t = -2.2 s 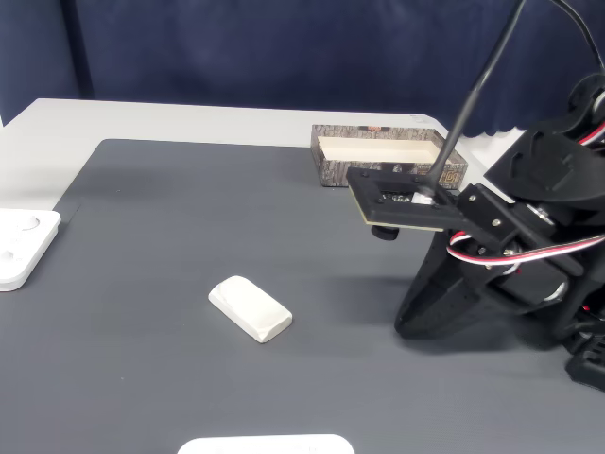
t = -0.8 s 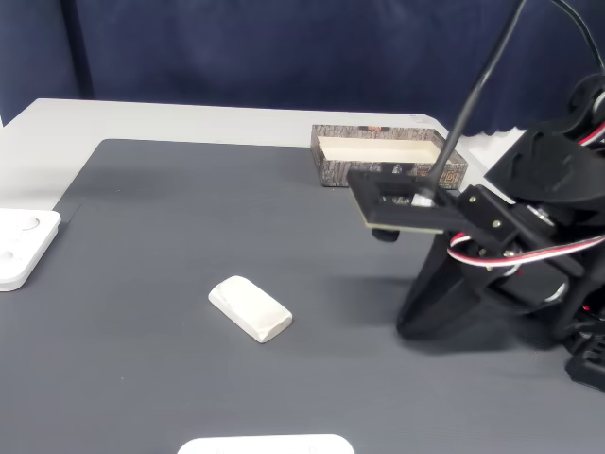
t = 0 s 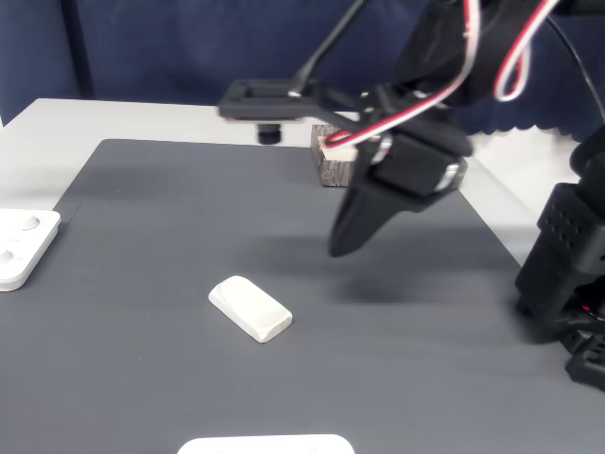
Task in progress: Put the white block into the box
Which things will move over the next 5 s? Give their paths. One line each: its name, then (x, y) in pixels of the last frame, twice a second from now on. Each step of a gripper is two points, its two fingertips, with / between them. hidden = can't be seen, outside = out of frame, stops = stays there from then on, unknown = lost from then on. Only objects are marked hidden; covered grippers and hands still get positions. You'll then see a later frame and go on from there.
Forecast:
gripper: (340, 260)/(340, 260) (277, 267)/(277, 266) (251, 279)/(251, 279) (237, 287)/(238, 285) (262, 298)/(262, 297) (256, 297)/(255, 296) (248, 294)/(247, 292) (260, 292)/(232, 263) (258, 288)/(235, 259) (259, 294)/(236, 264) (256, 305)/(233, 273)

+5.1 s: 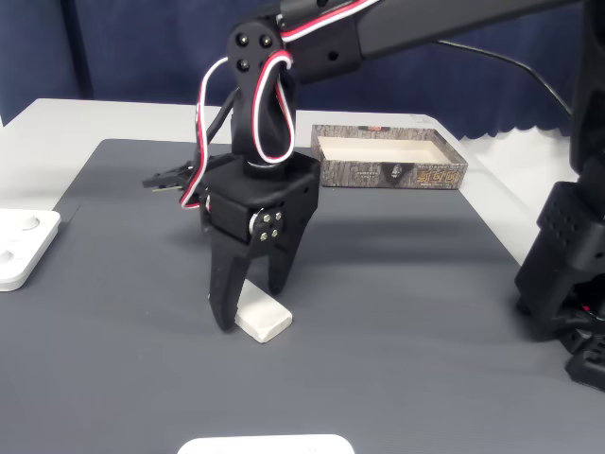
white block: (250, 308) (250, 308) (250, 308) (265, 297) (280, 285) (293, 233) (323, 180) (359, 148) (381, 125) (388, 119) (387, 126)
gripper: (257, 306)/(234, 274) (253, 307)/(229, 274) (247, 309)/(228, 282) (242, 312)/(231, 296) (260, 307)/(248, 292) (271, 231)/(265, 217) (317, 172)/(320, 162) (347, 140)/(357, 135) (369, 104)/(384, 105) (370, 116)/(384, 117) (370, 112)/(384, 119)

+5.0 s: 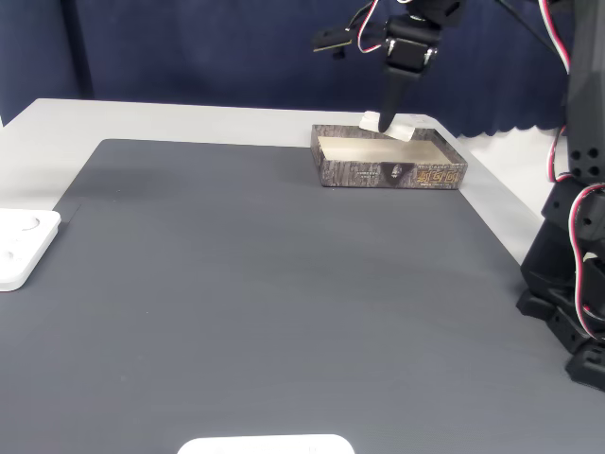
white block: (387, 126) (381, 133) (375, 140) (370, 148) (366, 156) stops
gripper: (370, 112)/(384, 119) (373, 112)/(381, 120) (356, 131)/(365, 138) (353, 134)/(362, 142) (351, 138)/(363, 149) (350, 137)/(371, 155) (357, 105)/(380, 125) (343, 98)/(369, 113) (321, 119)/(345, 126) (351, 172)/(352, 172) (364, 273)/(364, 273)

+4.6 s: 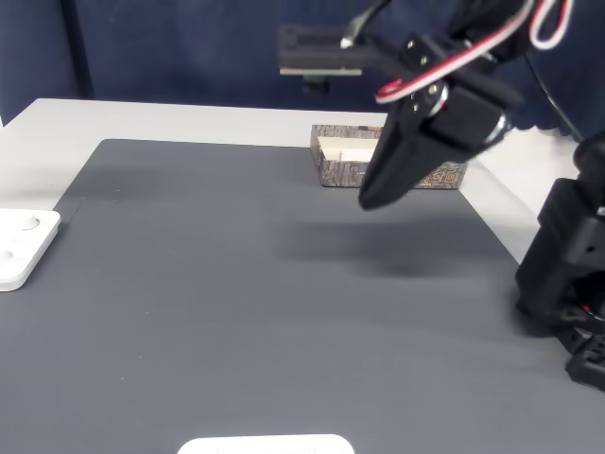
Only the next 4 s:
gripper: (357, 200)/(357, 200) (371, 280)/(371, 279) (380, 295)/(379, 295) (397, 323)/(397, 322) (400, 329)/(400, 328) (400, 329)/(400, 328) (404, 336)/(404, 336) stops

